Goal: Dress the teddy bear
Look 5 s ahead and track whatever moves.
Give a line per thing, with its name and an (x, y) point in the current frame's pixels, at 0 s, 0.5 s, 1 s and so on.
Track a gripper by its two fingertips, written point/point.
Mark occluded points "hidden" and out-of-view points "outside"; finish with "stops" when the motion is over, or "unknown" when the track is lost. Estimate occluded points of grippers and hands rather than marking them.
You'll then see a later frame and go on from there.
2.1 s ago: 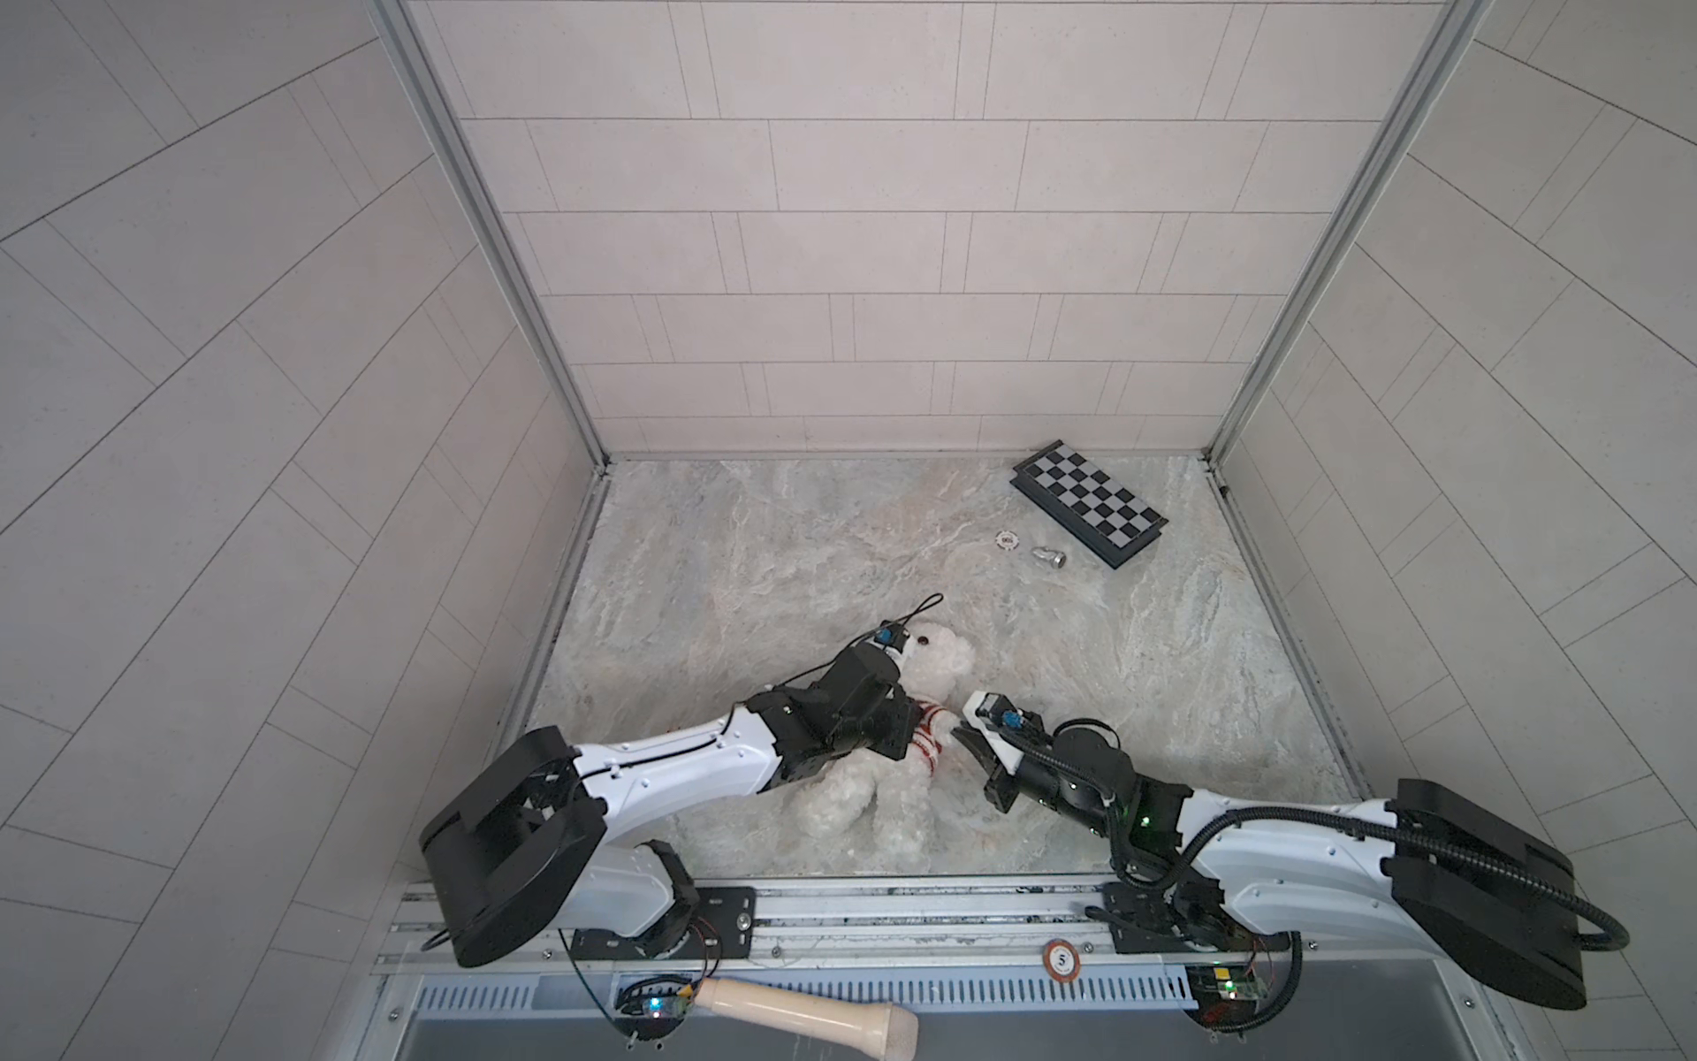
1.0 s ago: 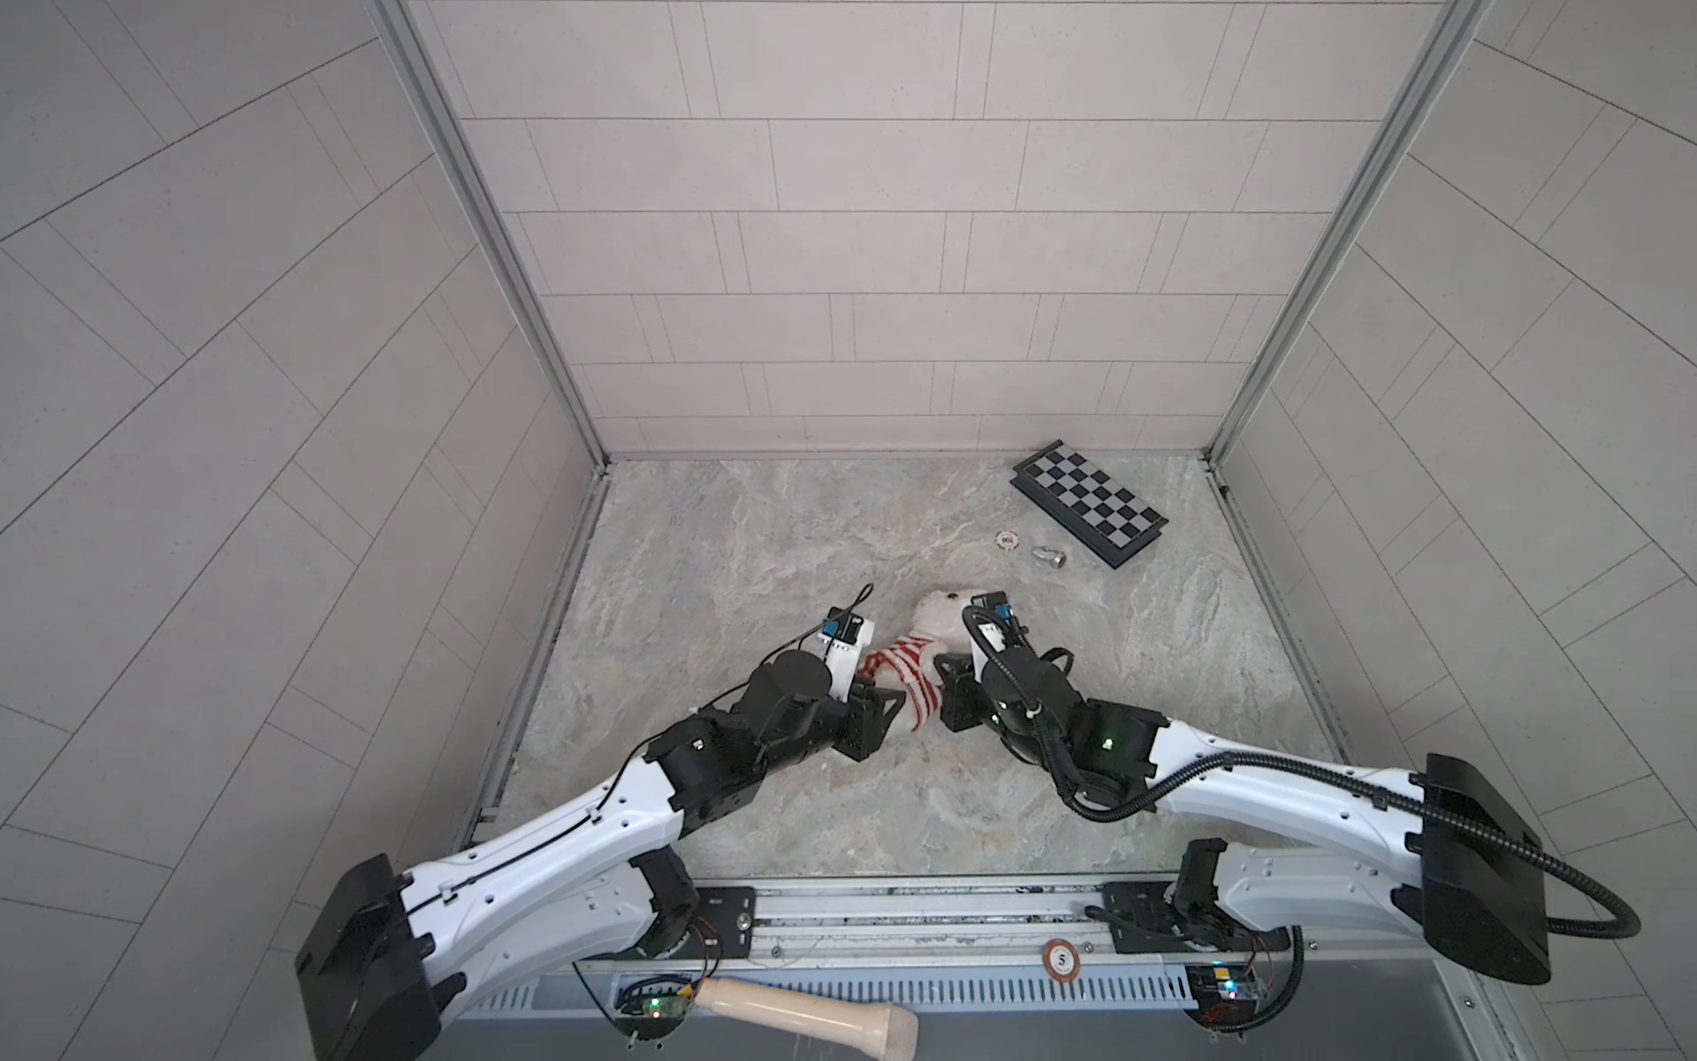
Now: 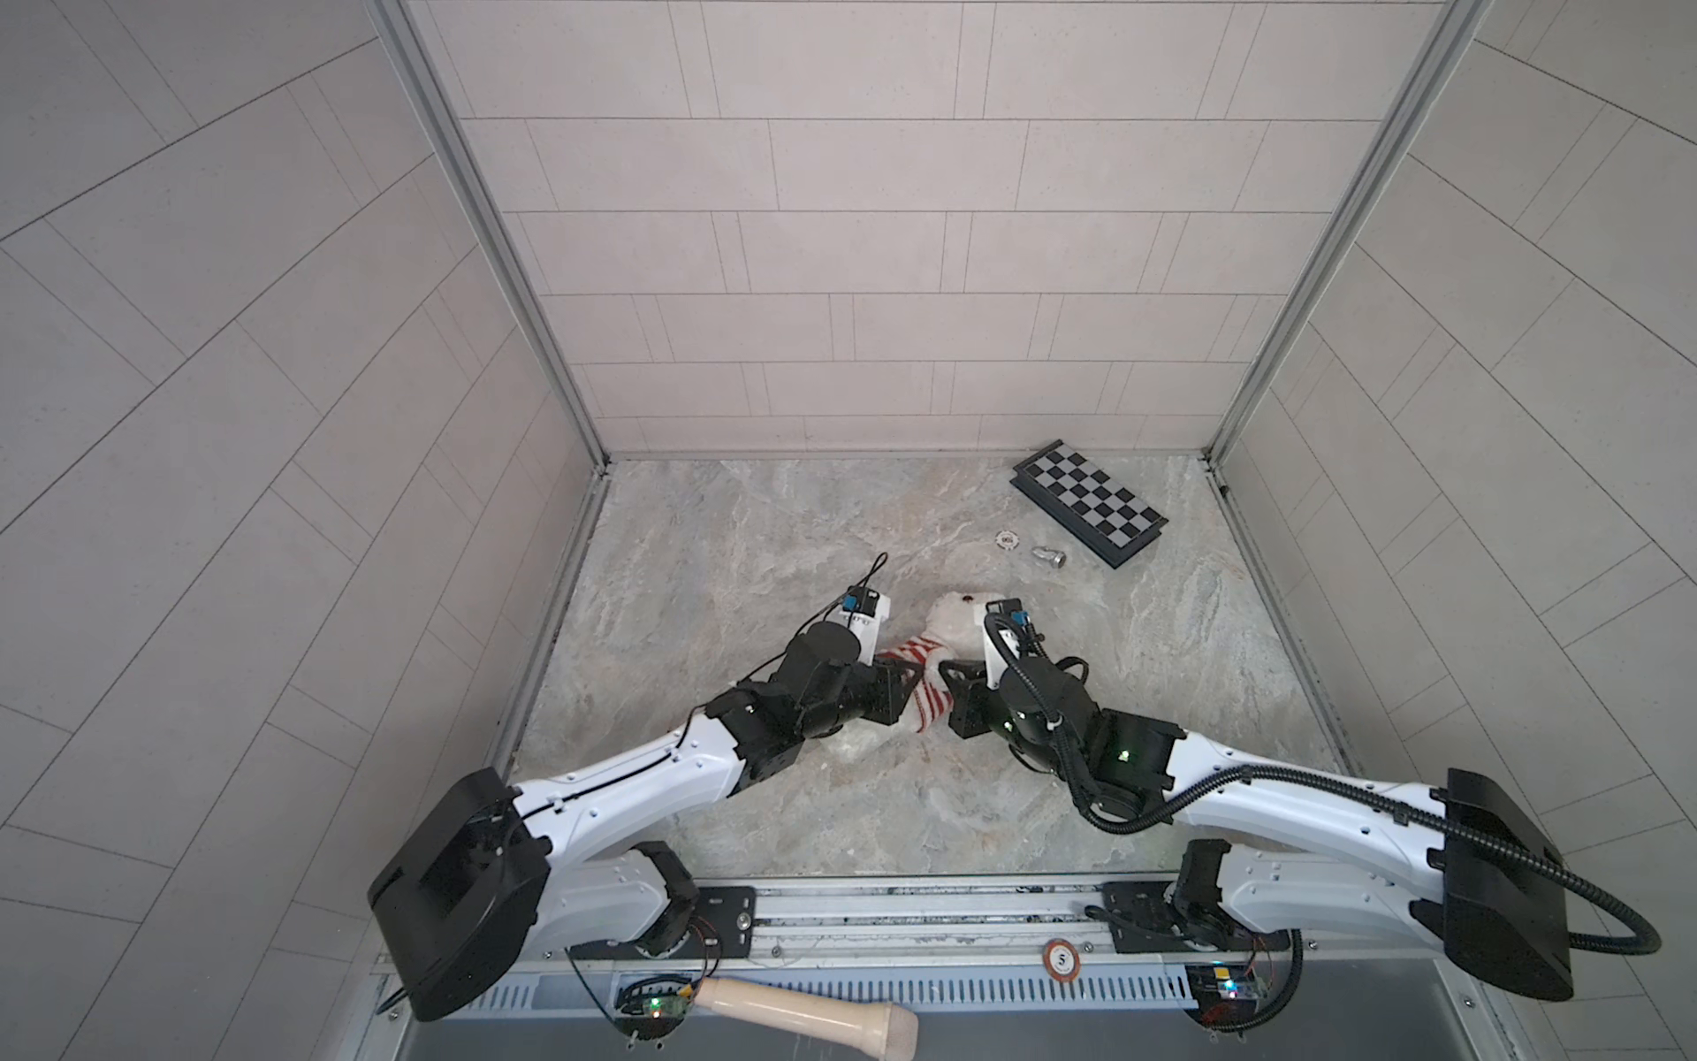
white teddy bear: (909, 674) (917, 674) (907, 665) (897, 657) (892, 658) (911, 700) (948, 718) stops
red and white striped sweater: (917, 684) (920, 682) (909, 671) (897, 661) (893, 659) (916, 691) (948, 701) stops
left gripper: (923, 668)/(917, 679) (899, 658)/(896, 668) (886, 659)/(882, 669) (872, 660)/(868, 670) (867, 661)/(861, 672) (891, 665)/(886, 678) (932, 705)/(927, 717) (950, 718)/(945, 729) (941, 703)/(936, 714) stops
right gripper: (939, 671)/(944, 660) (947, 679)/(952, 668) (930, 662)/(935, 652) (913, 645)/(918, 636) (910, 642)/(916, 634) (967, 697)/(975, 687) (1005, 698)/(1010, 687) (995, 670)/(1000, 660) (967, 683)/(973, 672) (978, 704)/(983, 693) (976, 686)/(982, 676)

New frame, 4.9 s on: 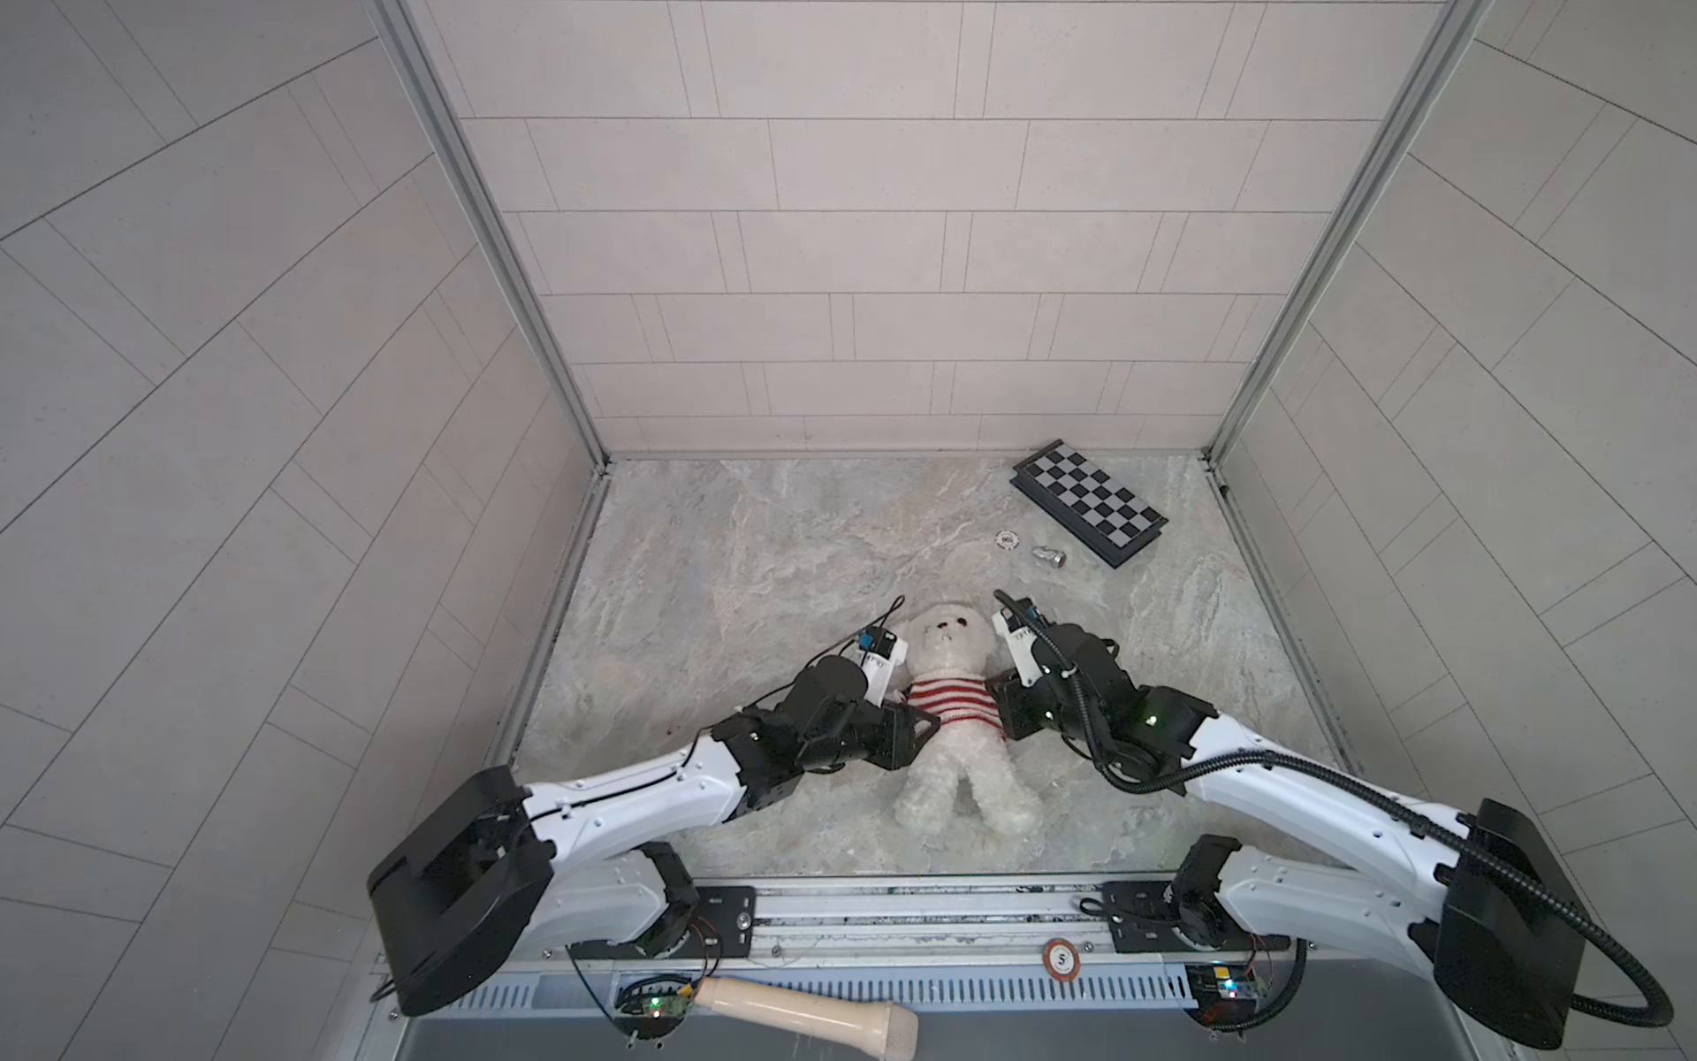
left gripper: (939, 719)/(933, 729) (899, 668)/(894, 679) (925, 703)/(923, 721) (933, 716)/(931, 727) (931, 712)/(929, 722) (929, 708)/(927, 717) (925, 708)/(923, 716) stops
right gripper: (986, 687)/(992, 676) (936, 684)/(944, 674) (968, 719)/(976, 708) (986, 719)/(992, 708) (968, 718)/(975, 706) (950, 717)/(959, 704) (947, 714)/(957, 700) (967, 708)/(975, 698) stops

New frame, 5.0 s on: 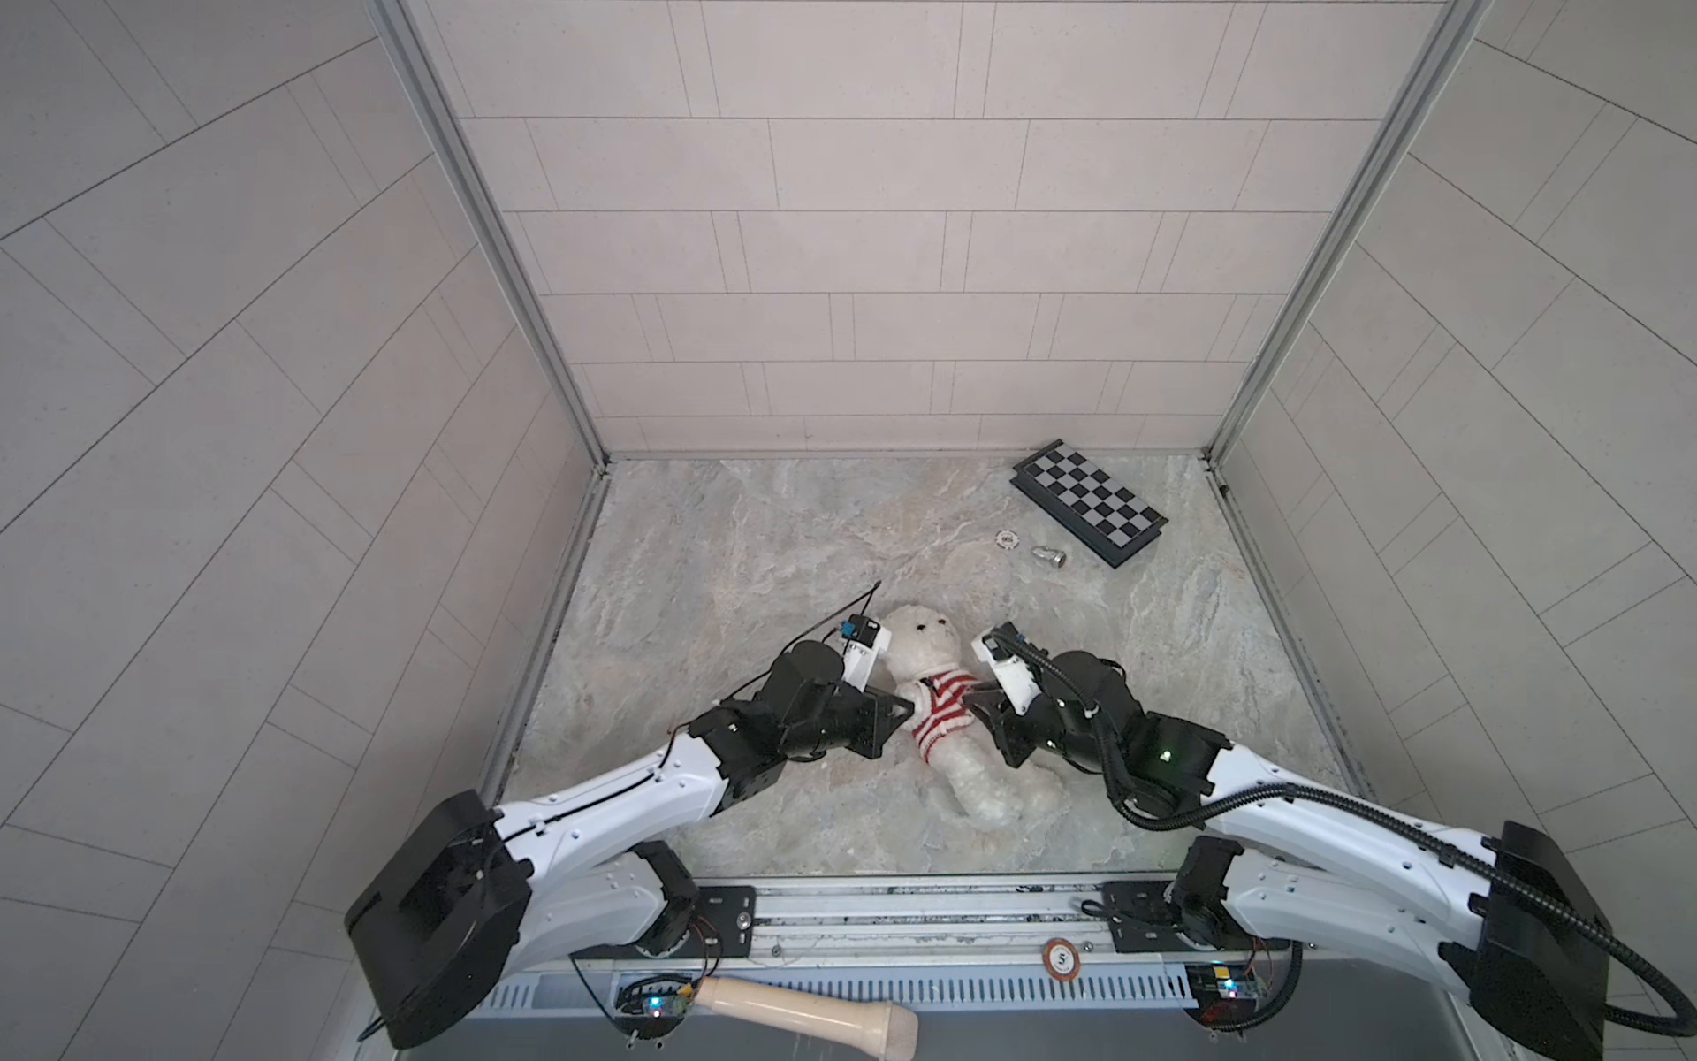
white teddy bear: (949, 708) (947, 716) (941, 721) (936, 721) (934, 721) (927, 715) (912, 698) (888, 697) (883, 690) (895, 667) (876, 676)
red and white striped sweater: (947, 708) (936, 711) (936, 716) (933, 714) (932, 714) (923, 710) (905, 700) (880, 702) (875, 693) (892, 673) (876, 686)
left gripper: (915, 703)/(912, 711) (888, 716)/(883, 729) (875, 716)/(870, 727) (870, 714)/(864, 727) (873, 710)/(868, 722) (879, 701)/(874, 712) (889, 683)/(884, 693) (865, 683)/(860, 694) (859, 679)/(854, 693) (876, 669)/(871, 680) (831, 666)/(825, 677)
right gripper: (963, 700)/(973, 690) (965, 690)/(973, 679) (984, 724)/(992, 714) (963, 666)/(971, 658) (959, 692)/(967, 683) (949, 705)/(961, 692) (929, 697)/(951, 677) (919, 693)/(941, 669) (898, 714)/(922, 683) (909, 709)/(932, 682) (862, 701)/(881, 684)

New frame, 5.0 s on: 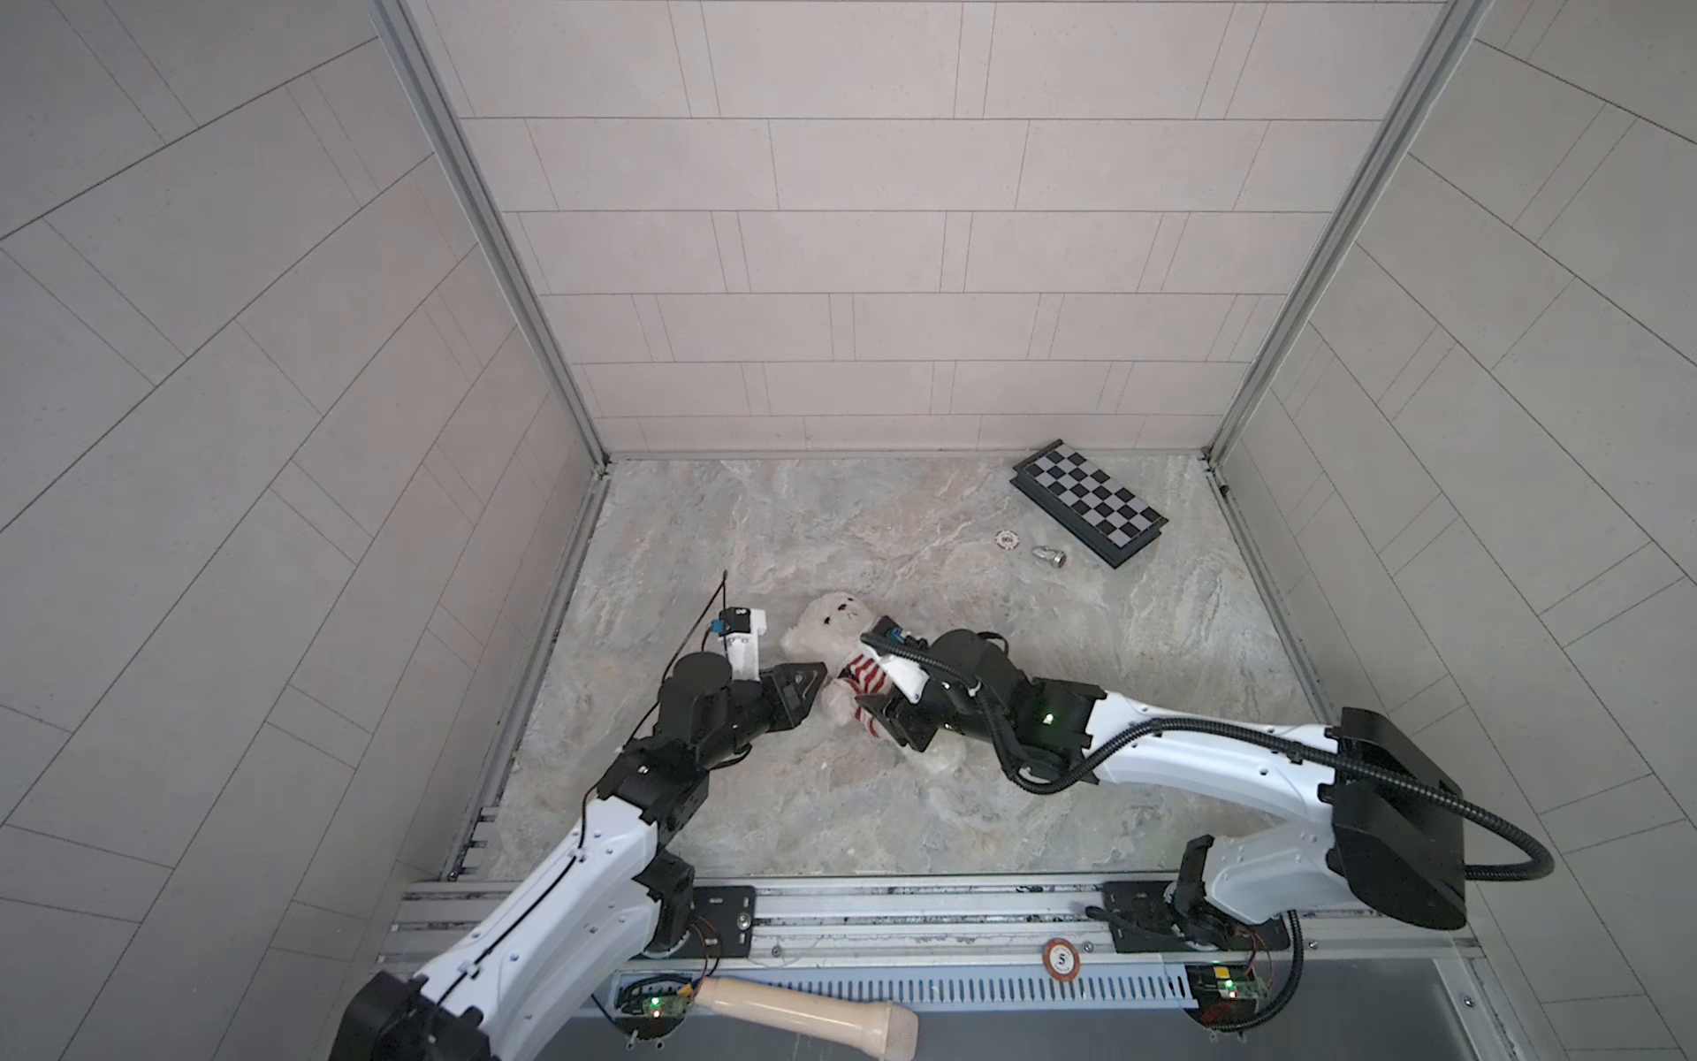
white teddy bear: (875, 676) (878, 674) (876, 674) (877, 672) (891, 687) (910, 707) (913, 696) (920, 715) (925, 693) (918, 694) (929, 721)
red and white striped sweater: (875, 687) (885, 680) (888, 677) (888, 675) (893, 696) (899, 726) stops
left gripper: (827, 666)/(822, 676) (773, 653)/(770, 666) (755, 635)/(753, 648) (752, 632)/(750, 645) (786, 647)/(784, 658) (835, 668)/(833, 677) (873, 705)/(870, 716) (881, 703)/(878, 711) (887, 708)/(885, 716) (879, 697)/(876, 705) (861, 693)/(859, 701)
right gripper: (859, 700)/(878, 684) (822, 755)/(833, 739) (823, 759)/(834, 743) (828, 757)/(839, 741) (855, 725)/(865, 712) (891, 681)/(899, 673) (899, 677)/(904, 669) (899, 684)/(904, 676) (901, 682)/(907, 674) (913, 689)/(918, 681) (925, 704)/(930, 696)

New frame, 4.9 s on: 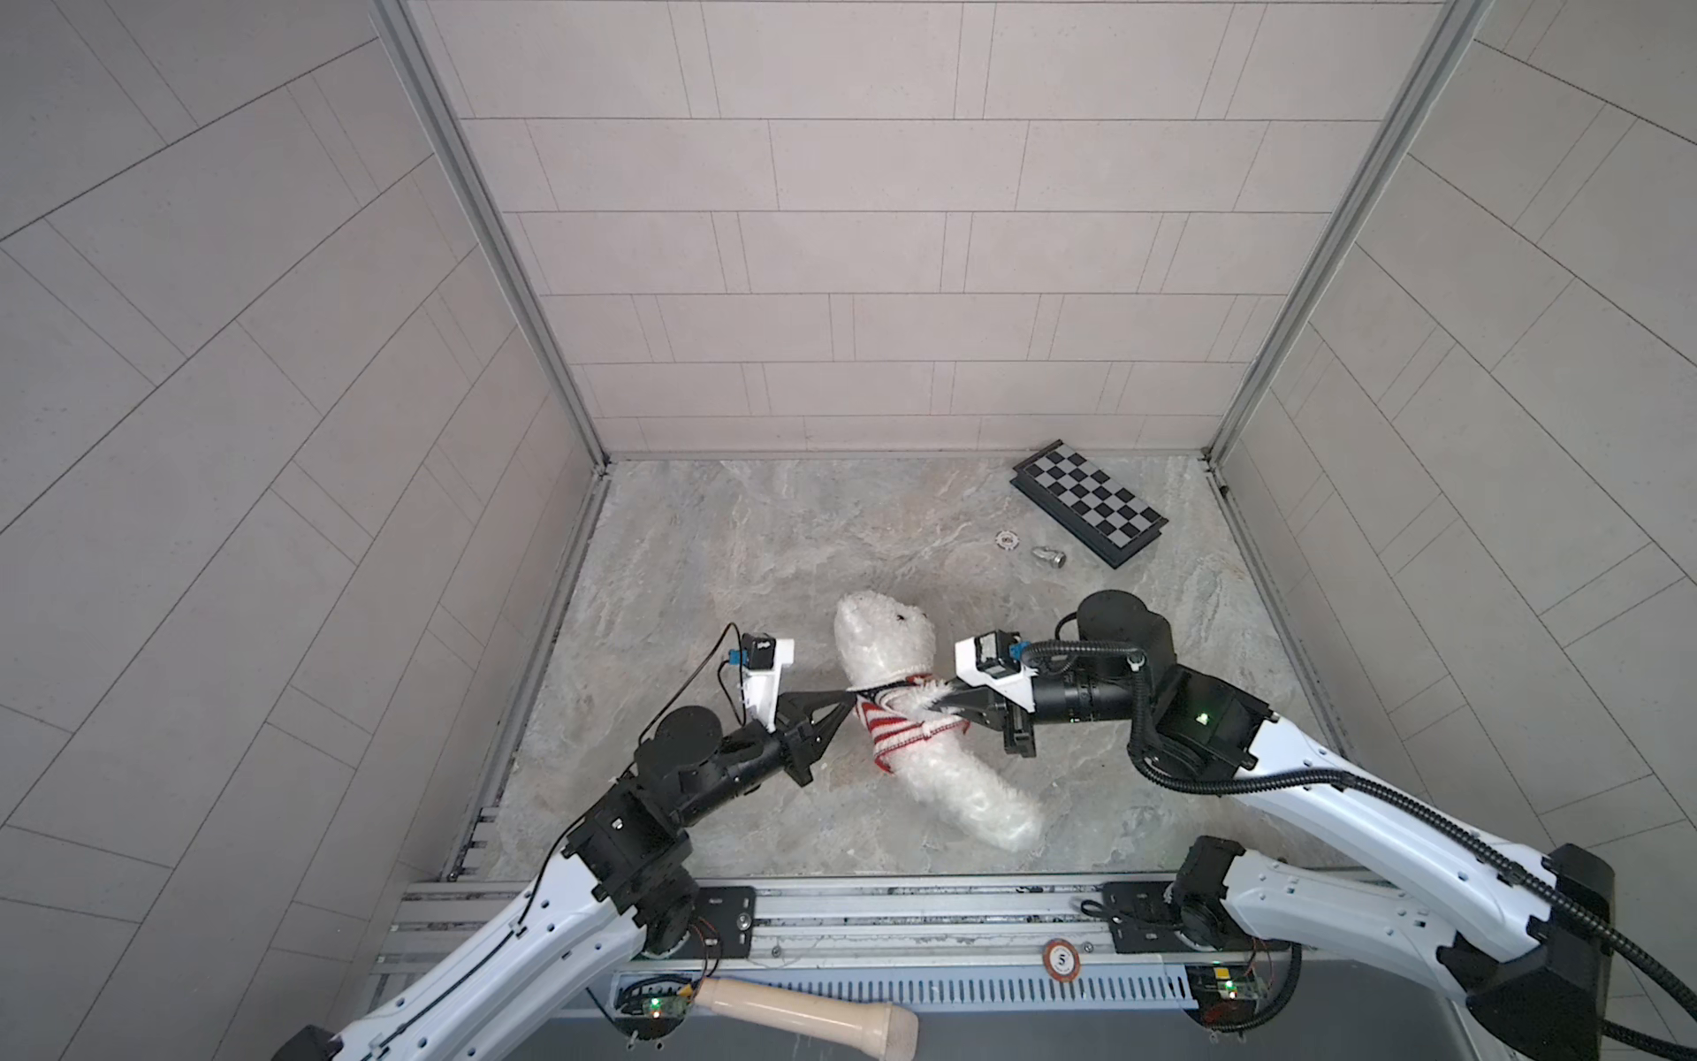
white teddy bear: (928, 721) (936, 721) (928, 708) (949, 698) (945, 689) (916, 697) (901, 703) (901, 703) (898, 701) (894, 700) (881, 697)
red and white striped sweater: (909, 724) (920, 724) (909, 714) (924, 695) (922, 676) (899, 680) (893, 684) (898, 684) (896, 684) stops
left gripper: (859, 692)/(856, 700) (875, 700)/(872, 708) (830, 687)/(864, 716) (842, 689)/(871, 710) (826, 680)/(857, 695) (802, 690)/(837, 700) (836, 685)/(860, 694) (888, 673)/(892, 685) (892, 680)/(887, 693) (881, 687)/(875, 700) (874, 685)/(869, 698)
right gripper: (925, 706)/(931, 698) (920, 695)/(925, 687) (923, 679)/(928, 671) (940, 658)/(947, 650) (924, 660)/(934, 650) (868, 668)/(882, 656) (903, 646)/(923, 634) (947, 659)/(966, 647) (943, 686)/(956, 675) (936, 694)/(947, 684) (924, 691)/(934, 681)

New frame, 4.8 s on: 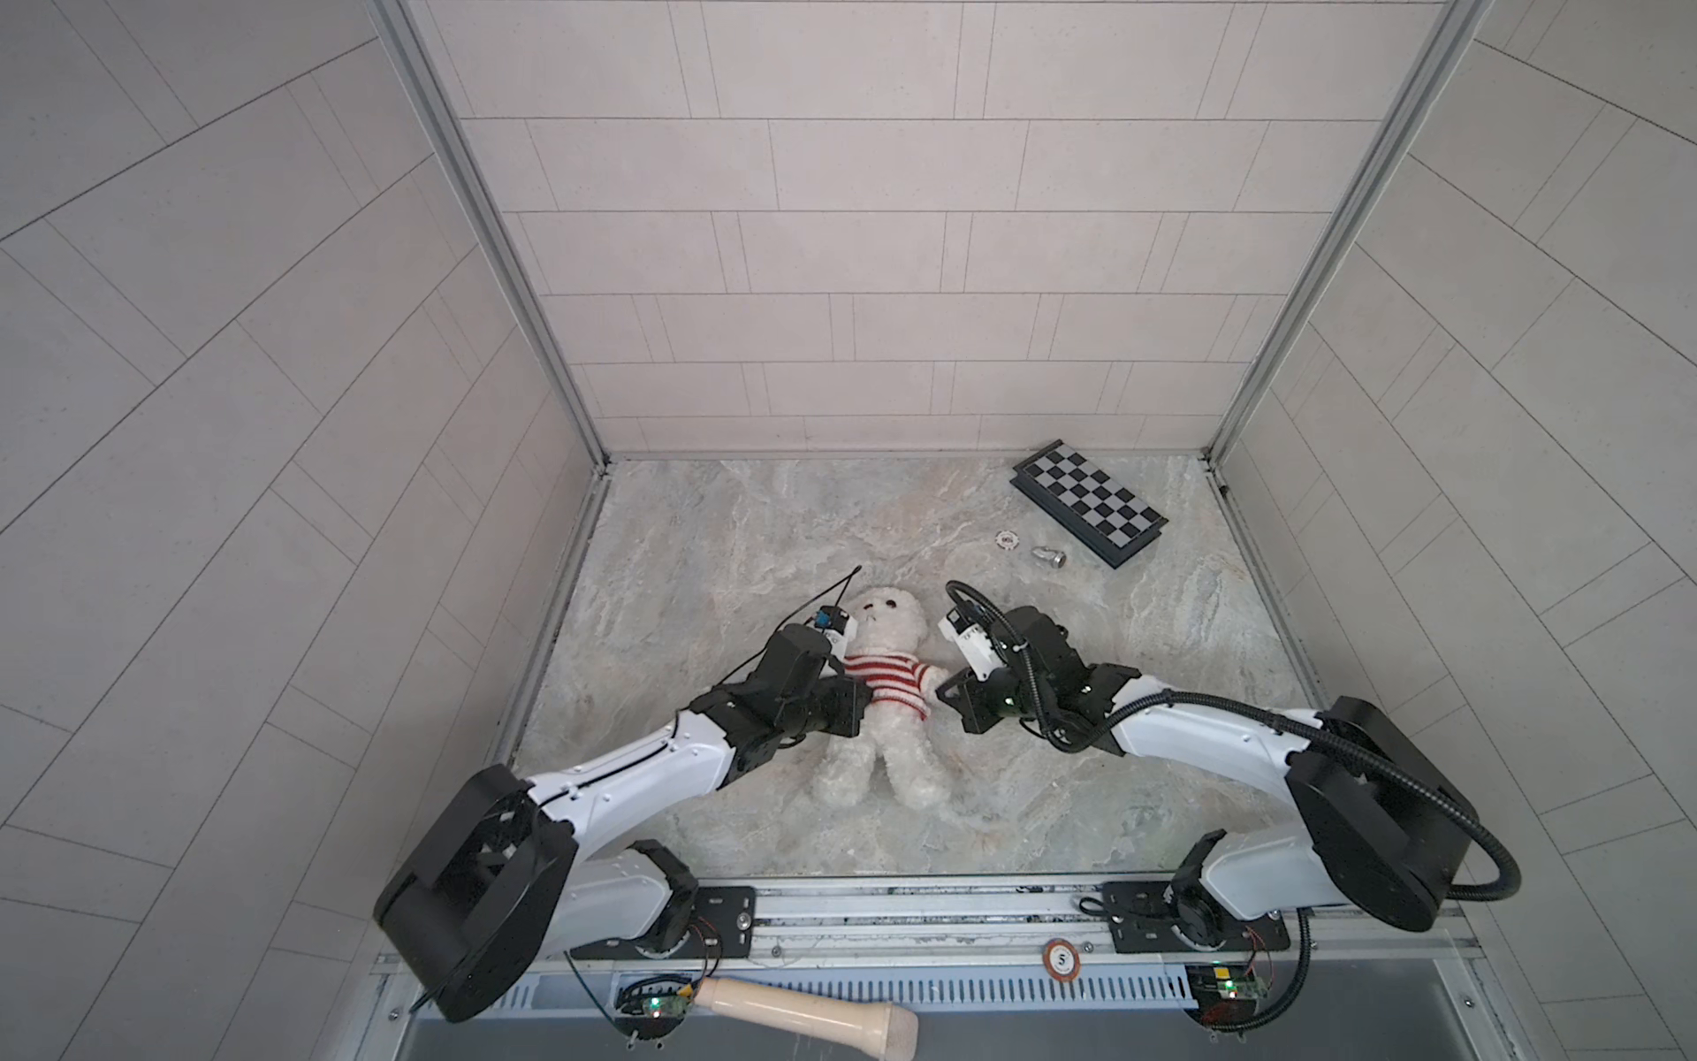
white teddy bear: (886, 700) (872, 690) (872, 692) (879, 688) (886, 676) (867, 656) (877, 631) (925, 615) (925, 619) stops
red and white striped sweater: (886, 684) (878, 684) (878, 689) (882, 687) (884, 678) (860, 656) (869, 638) (917, 621) (914, 624) stops
left gripper: (872, 687)/(867, 700) (878, 682)/(872, 692) (860, 682)/(855, 695) (852, 679)/(848, 692) (843, 674)/(846, 684) (815, 677)/(831, 683) (817, 666)/(848, 674) (854, 666)/(880, 671) (884, 651)/(895, 658) (895, 643)/(900, 651) (873, 639)/(875, 647)
right gripper: (936, 692)/(947, 682) (899, 687)/(909, 679) (897, 689)/(907, 681) (899, 683)/(910, 675) (903, 671)/(913, 663) (883, 651)/(894, 643) (892, 632)/(903, 624) (920, 623)/(928, 615) stops

